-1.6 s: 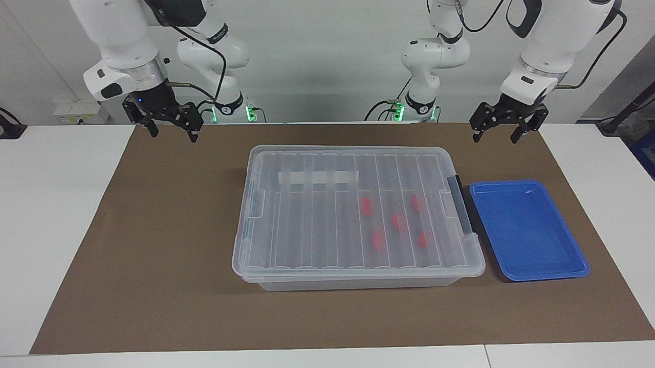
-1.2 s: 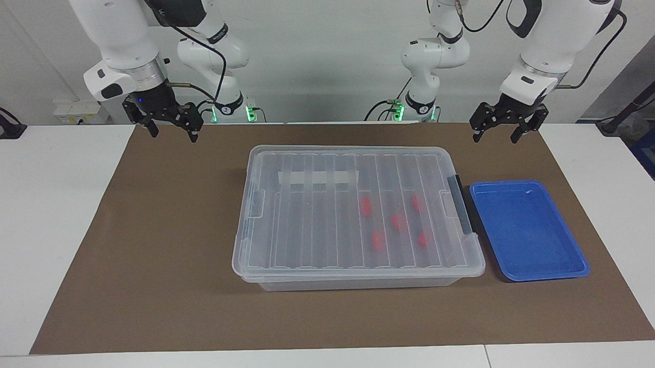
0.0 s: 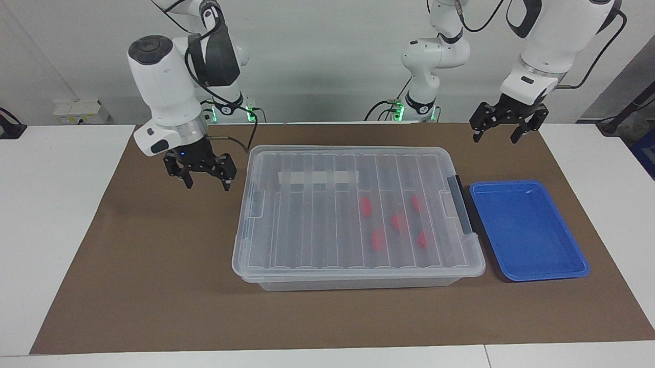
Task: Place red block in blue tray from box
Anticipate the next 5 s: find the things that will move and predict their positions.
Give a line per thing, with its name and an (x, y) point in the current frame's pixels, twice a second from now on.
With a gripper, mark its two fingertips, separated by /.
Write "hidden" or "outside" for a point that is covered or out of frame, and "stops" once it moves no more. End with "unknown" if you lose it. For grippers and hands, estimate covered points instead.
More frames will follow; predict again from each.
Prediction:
clear plastic lid: (355, 209) (355, 209) (354, 209) (334, 209) (298, 209) (276, 209) (265, 209) stops
robot's left gripper: (478, 140)/(513, 140) (478, 140)/(513, 140) (478, 140)/(513, 140) (478, 140)/(513, 140) (478, 140)/(513, 140) (478, 140)/(513, 140) (478, 140)/(513, 140) (478, 140)/(513, 140) (486, 152)/(513, 143) (440, 176)/(465, 163) (415, 212)/(439, 198)
robot's right gripper: (192, 186)/(226, 188) (224, 200)/(257, 202) (220, 198)/(252, 201) (194, 200)/(227, 201) (158, 200)/(193, 196) (136, 201)/(171, 193) (127, 201)/(163, 192) (144, 185)/(180, 184) (165, 162)/(201, 166) (159, 141)/(196, 147) (158, 141)/(194, 147)

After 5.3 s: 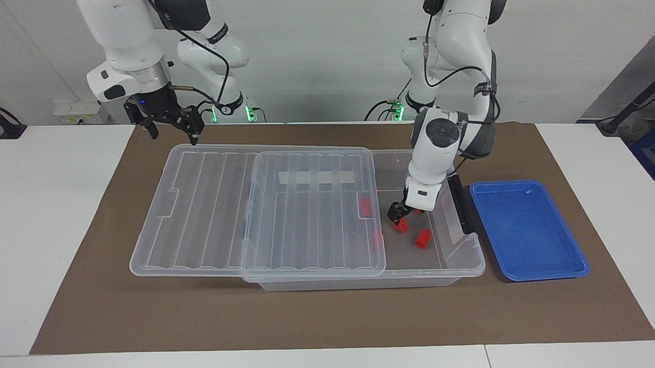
clear plastic lid: (264, 209) (264, 209) (264, 209) (264, 209) (264, 209) (264, 209) (264, 209) (264, 209) (266, 209) (277, 209) (304, 209)
red block: (399, 222) (399, 222) (399, 222) (402, 223) (413, 218) (443, 193) (519, 188) (540, 202) (522, 216) (517, 221) (511, 224)
robot's left gripper: (398, 223)/(421, 212) (389, 225)/(411, 213) (387, 225)/(409, 214) (393, 224)/(403, 220) (404, 220)/(413, 215) (431, 191)/(440, 186) (510, 184)/(522, 182) (536, 198)/(547, 197) (512, 214)/(523, 214) (510, 219)/(520, 219) (503, 223)/(513, 223)
robot's right gripper: (157, 137)/(194, 142) (161, 136)/(197, 141) (161, 136)/(197, 141) (161, 136)/(197, 141) (161, 136)/(197, 141) (155, 147)/(184, 152) (151, 174)/(151, 174) (130, 194)/(131, 194) (136, 198)/(136, 198) (154, 201)/(154, 201) (190, 201)/(191, 201)

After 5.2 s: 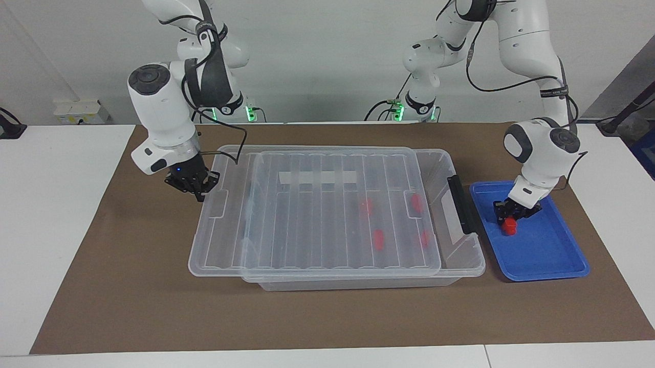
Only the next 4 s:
clear plastic lid: (315, 209) (335, 209) (345, 209) (350, 209) stops
robot's left gripper: (502, 224)/(512, 223) (499, 223)/(515, 223) (508, 217)/(526, 217) (521, 175)/(555, 176) (503, 162)/(539, 165) (492, 133)/(529, 135) (487, 133)/(523, 136) stops
robot's right gripper: (201, 199)/(201, 199) (222, 196)/(222, 196) (237, 193)/(237, 193) (236, 193)/(237, 193) (202, 178)/(203, 178) (172, 163)/(196, 165) (153, 144)/(190, 147) (158, 136)/(194, 140) (158, 136)/(195, 140)

